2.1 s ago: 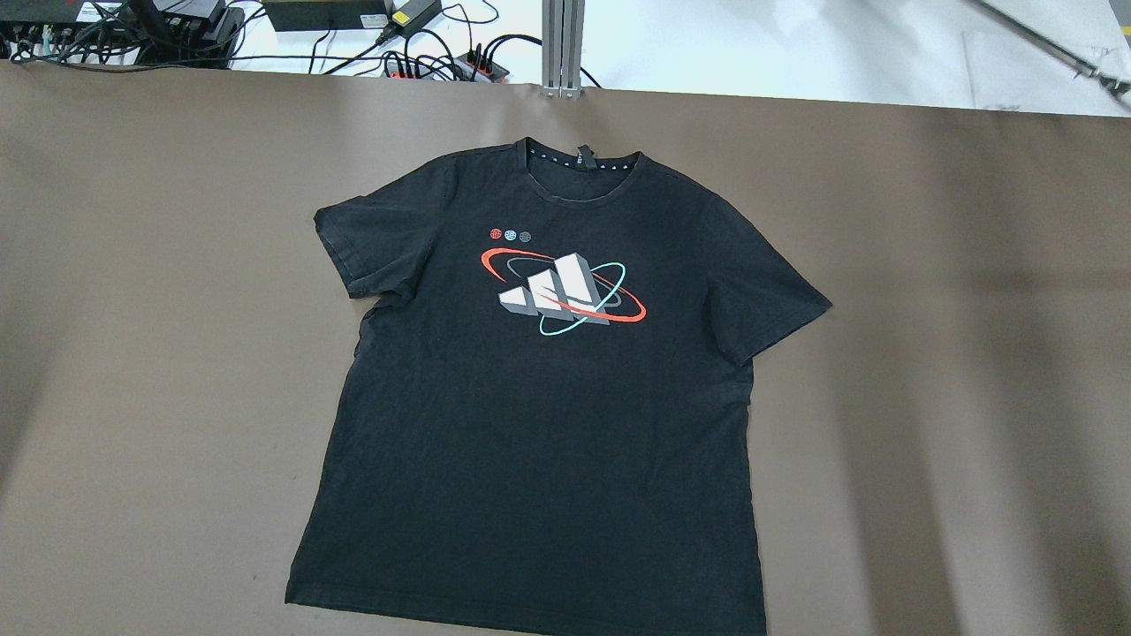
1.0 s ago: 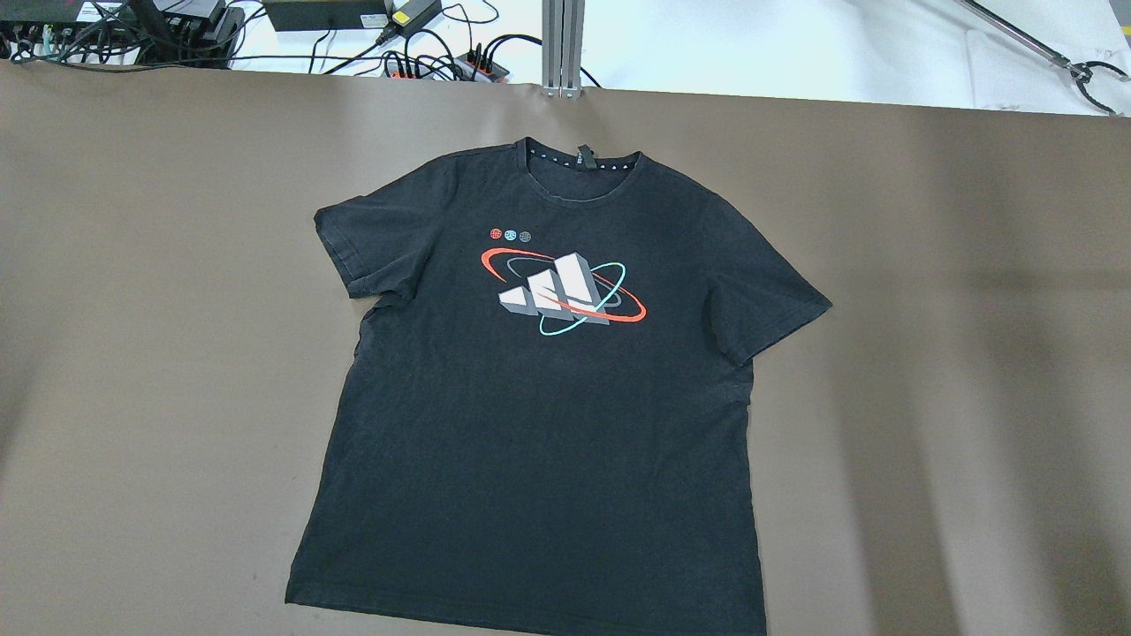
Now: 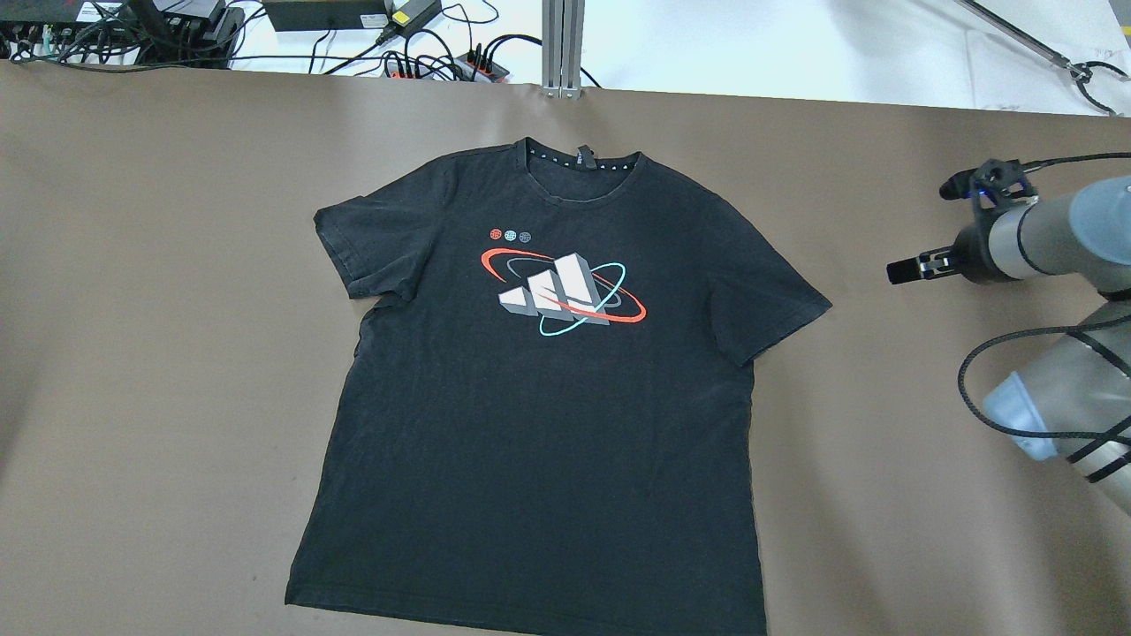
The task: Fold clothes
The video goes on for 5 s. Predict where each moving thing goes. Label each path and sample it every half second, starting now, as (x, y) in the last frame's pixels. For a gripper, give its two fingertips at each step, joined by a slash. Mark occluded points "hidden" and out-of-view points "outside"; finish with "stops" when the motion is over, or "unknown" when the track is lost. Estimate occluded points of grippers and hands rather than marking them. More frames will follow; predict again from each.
robot's left gripper: outside outside outside outside outside outside outside outside outside outside (155, 181)/(208, 194)
robot's right gripper: (890, 268)/(948, 254) (832, 283)/(884, 273) (815, 297)/(864, 288) (811, 300)/(851, 294) (812, 290)/(815, 290) (769, 276)/(770, 276) (714, 271)/(715, 271) (680, 257)/(680, 257) (660, 267)/(662, 267) (638, 267)/(676, 267) (637, 278)/(693, 279)

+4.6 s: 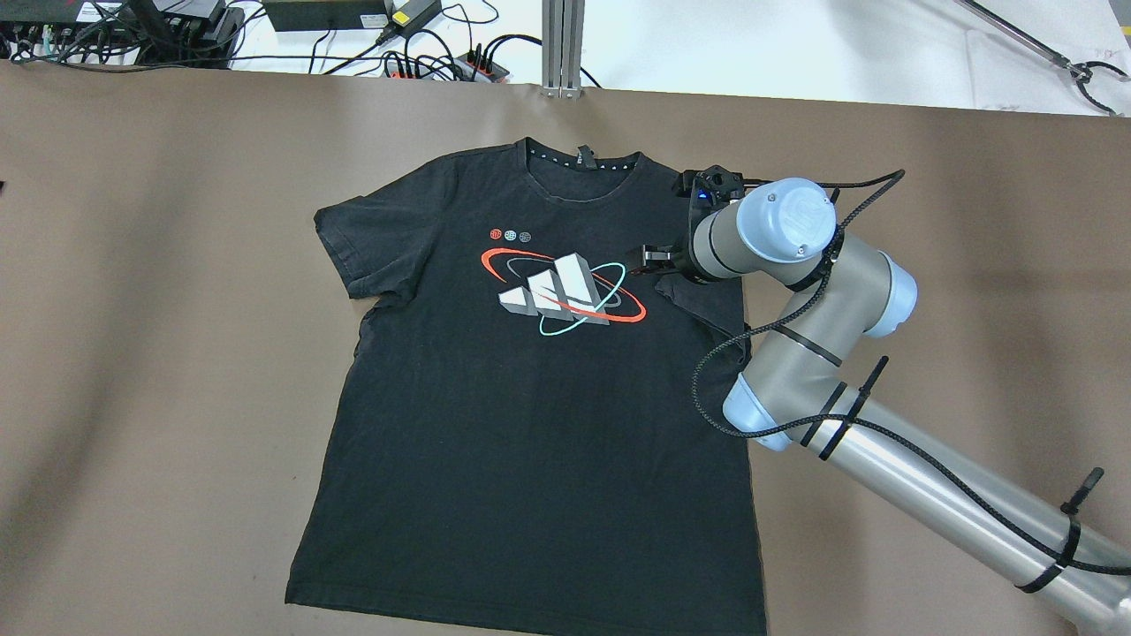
robot's left gripper: outside (219, 181)/(269, 194) (283, 191)/(317, 200) (302, 210)/(328, 217) (315, 220)/(321, 222) (336, 214)/(336, 214) (423, 226)/(424, 226) (470, 249)/(471, 249) (448, 249)/(448, 249) (448, 247)/(450, 247) (445, 236)/(481, 230)
robot's right gripper: (632, 266)/(686, 267) (636, 289)/(692, 289) (634, 298)/(690, 298) (634, 298)/(690, 298) (630, 304)/(686, 304) (626, 305)/(683, 306) (639, 312)/(695, 312) (649, 318)/(706, 319) (652, 320)/(708, 320) stops

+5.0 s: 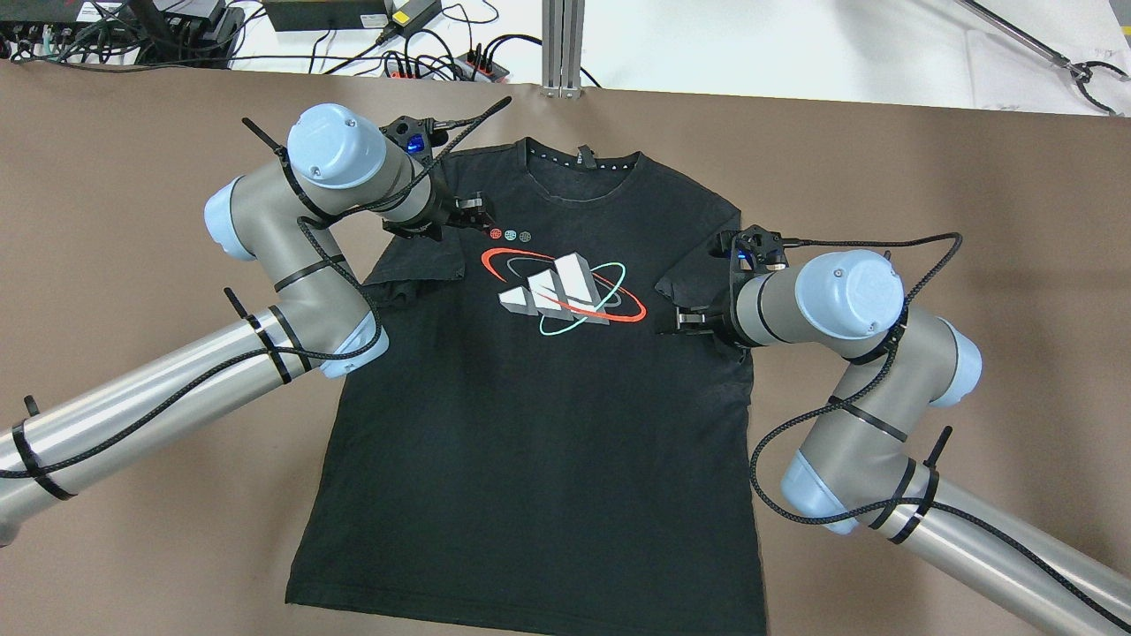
robot's left gripper: (445, 236)/(482, 230) (423, 286)/(479, 271) (371, 347)/(430, 333) (376, 368)/(436, 357) (381, 373)/(441, 362) (373, 375)/(433, 365) (297, 462)/(359, 446) (291, 556)/(339, 541) (283, 579)/(319, 569) (288, 588)/(315, 581) (287, 593)/(292, 592)
robot's right gripper: (657, 324)/(713, 324) (648, 342)/(705, 349) (666, 451)/(723, 478) (717, 599)/(758, 623) (739, 634)/outside outside outside stops

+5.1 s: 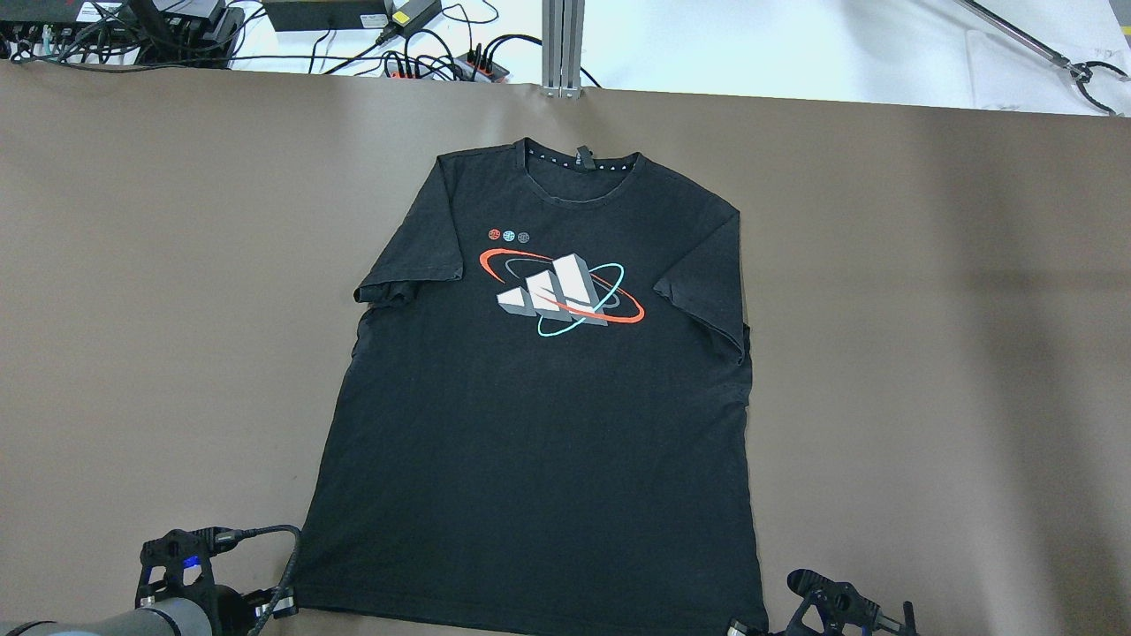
black printed T-shirt: (544, 406) (541, 412) (543, 409) (552, 365) (556, 324) (560, 295) (560, 282) (562, 278) (558, 277) stops
robot's left gripper: (284, 594)/(285, 594) (273, 609)/(274, 608) (285, 597)/(286, 597) (336, 406)/(337, 405) (333, 270)/(334, 270) (312, 235)/(314, 235) (324, 200)/(325, 200) (351, 177)/(352, 176) (364, 169)/(365, 169) stops
robot's right gripper: outside outside (781, 634)/outside (765, 480)/(766, 480) (793, 323)/(793, 323) (810, 252)/(811, 252) (798, 211)/(799, 211) (785, 203)/(786, 204) (776, 204)/(777, 204) (763, 197)/(767, 198) (760, 196)/(766, 198)

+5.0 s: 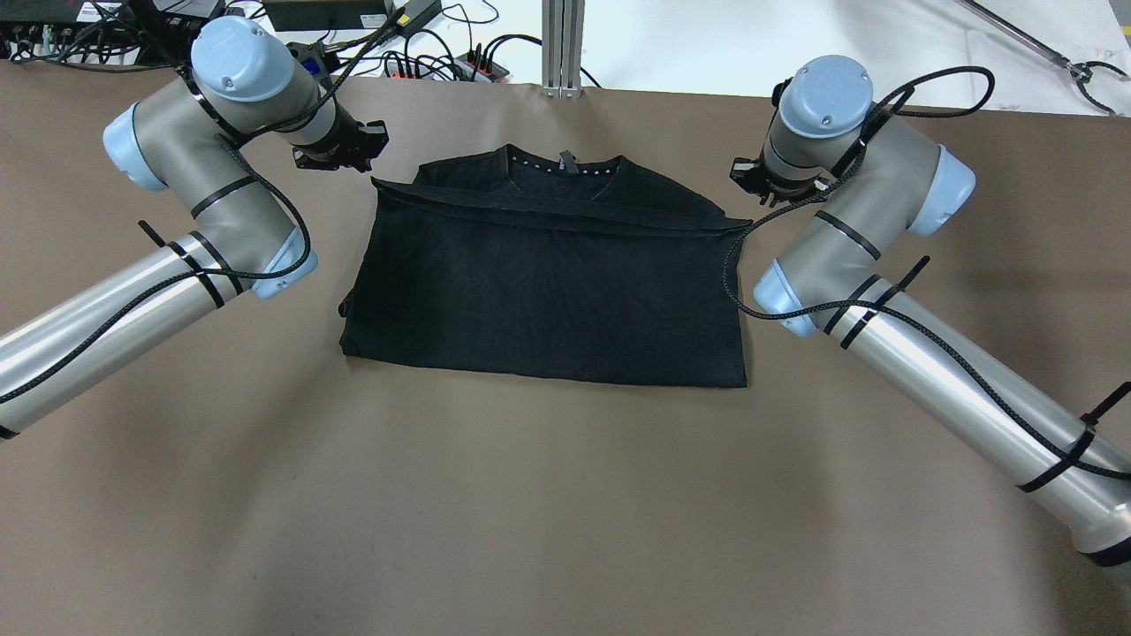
black printed T-shirt: (550, 276) (550, 276) (550, 276) (550, 276) (550, 276) (550, 276) (553, 280) (567, 305) (581, 347) (584, 376) (586, 406)
robot's left gripper: (363, 168)/(367, 166) (347, 167)/(386, 155) (347, 167)/(388, 155) (350, 170)/(392, 156) (348, 169)/(391, 155) (345, 166)/(388, 151) (347, 166)/(391, 151) (350, 169)/(393, 154) (354, 168)/(397, 153) (361, 168)/(405, 151) (369, 202)/(413, 183)
robot's right gripper: (760, 196)/(766, 198) (744, 201)/(770, 210) (734, 311)/(770, 321) (728, 370)/(768, 381) (728, 377)/(760, 386) (727, 375)/(748, 381) (731, 375)/(732, 375) (745, 417)/(746, 418) (714, 534)/(715, 535) outside (668, 629)/outside

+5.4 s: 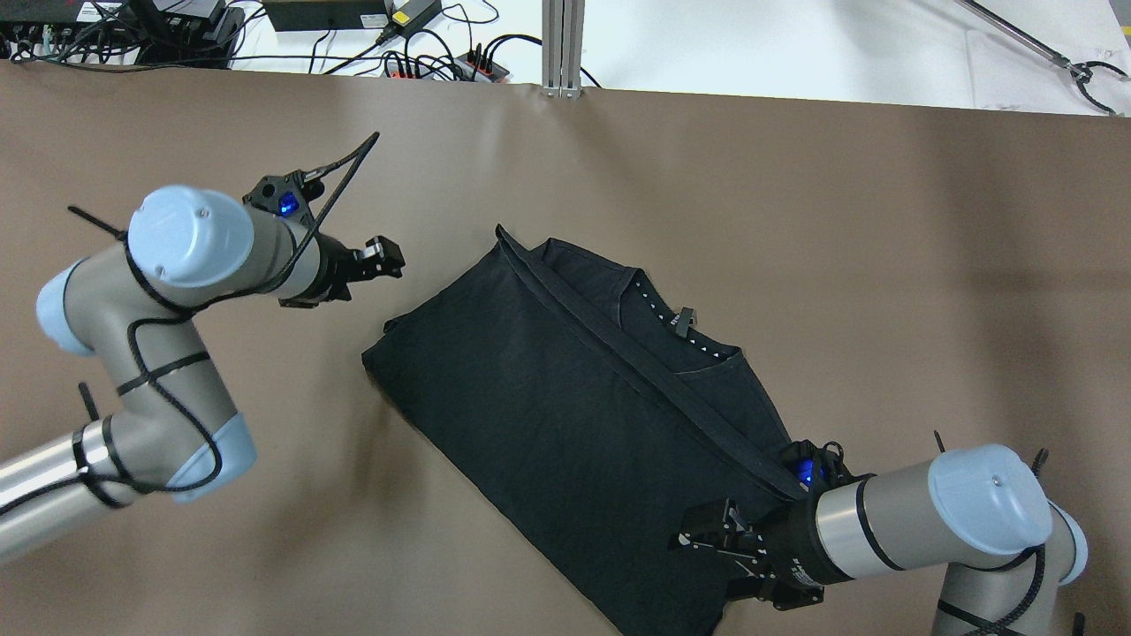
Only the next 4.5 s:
black printed T-shirt: (588, 428) (588, 428) (588, 428) (586, 426) (567, 411) (542, 371) (535, 345) stops
robot's left gripper: (351, 292)/(397, 271) (340, 376)/(387, 358) (351, 373)/(392, 358) (371, 353)/(374, 352) (353, 320)/(356, 319) (381, 209)/(383, 208) (455, 147)/(457, 146) (466, 150)/(469, 149) (425, 128)/(458, 120) (384, 118)/(437, 106)
robot's right gripper: (669, 548)/(723, 591) (667, 508)/(721, 544) (668, 501)/(721, 537) (669, 498)/(722, 535) (670, 485)/(722, 522) (676, 471)/(728, 508) (682, 460)/(733, 498) (675, 444)/(725, 480) (632, 410)/(688, 436) (608, 408)/(667, 422)

